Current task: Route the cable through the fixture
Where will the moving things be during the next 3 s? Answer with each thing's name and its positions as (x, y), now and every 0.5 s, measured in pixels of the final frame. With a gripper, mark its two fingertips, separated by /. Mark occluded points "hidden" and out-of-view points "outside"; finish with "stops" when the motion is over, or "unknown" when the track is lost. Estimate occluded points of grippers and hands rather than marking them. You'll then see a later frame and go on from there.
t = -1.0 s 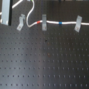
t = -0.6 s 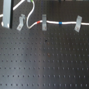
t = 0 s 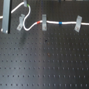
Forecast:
robot gripper: (26, 6)/(25, 4) (22, 7)/(22, 5) (23, 11)/(23, 8) (22, 13)/(22, 10) (20, 14)/(20, 11) (18, 15)/(18, 13) (17, 16)/(17, 13)

